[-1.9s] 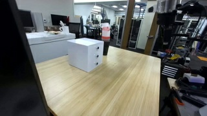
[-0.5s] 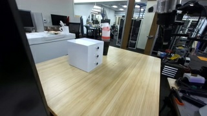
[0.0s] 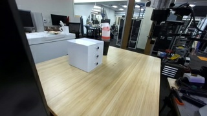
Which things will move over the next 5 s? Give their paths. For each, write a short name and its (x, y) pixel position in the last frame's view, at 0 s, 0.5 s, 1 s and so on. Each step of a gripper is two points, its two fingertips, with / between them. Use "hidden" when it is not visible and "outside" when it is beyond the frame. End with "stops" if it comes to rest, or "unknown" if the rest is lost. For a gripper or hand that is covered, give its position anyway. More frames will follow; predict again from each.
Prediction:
gripper: (151, 39)/(151, 44) (141, 34)/(139, 38) (133, 32)/(129, 35) (130, 32)/(126, 35) (128, 30)/(124, 33) (122, 26)/(116, 27) (116, 24)/(110, 24) (113, 24)/(106, 24) (111, 25)/(104, 25) (109, 26)/(103, 26) (107, 27)/(103, 27)

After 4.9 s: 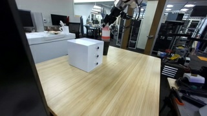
nested white and pink cups: (105, 30) (106, 29) (106, 28) (107, 27) (107, 25) (109, 23) (111, 22) (117, 30) (127, 34) (136, 37) (133, 39)
gripper: (107, 27)/(103, 27) (107, 26)/(103, 26) (107, 21)/(104, 21) (108, 23)/(105, 23) (107, 21)/(104, 21) (108, 15)/(104, 14) (111, 18)/(109, 17) (118, 26)/(115, 26) (128, 33)/(124, 34) (139, 33)/(134, 34) (146, 34)/(140, 34)

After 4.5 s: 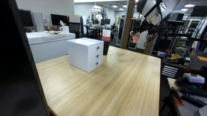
nested white and pink cups: (136, 37) (133, 39) (130, 40) (127, 41) (124, 40) (125, 39) (128, 44) (128, 47) (128, 51) (127, 54) (127, 55)
gripper: (138, 33)/(133, 35) (146, 33)/(141, 34) (133, 39)/(127, 40) (129, 37)/(123, 39) (127, 37)/(121, 37) (128, 33)/(121, 33) (132, 40)/(125, 39) (132, 44)/(124, 43) (131, 48)/(124, 48) (132, 49)/(122, 49) (131, 44)/(121, 44)

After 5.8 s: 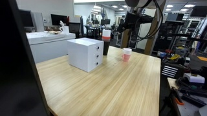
gripper: (128, 36)/(119, 37) (127, 25)/(119, 28) (123, 22)/(118, 24) (121, 24)/(117, 26) (120, 26)/(117, 27) (119, 25)/(116, 27) (118, 26)/(116, 28) (115, 27)/(111, 28) (110, 27)/(106, 29) (108, 28)/(104, 29) (108, 29)/(104, 30)

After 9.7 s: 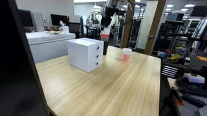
nested white and red cups: (105, 35) (105, 34) (104, 33) (104, 29) (106, 27) (111, 28) (119, 38) (122, 45) (124, 47) (124, 48) (124, 49)
gripper: (105, 30)/(102, 30) (105, 29)/(102, 30) (105, 28)/(101, 28) (104, 24)/(101, 25) (105, 19)/(102, 19) (111, 21)/(108, 21) (119, 33)/(116, 33) (122, 40)/(119, 40) (124, 43)/(121, 44) (126, 42)/(122, 43) (127, 42)/(123, 43)

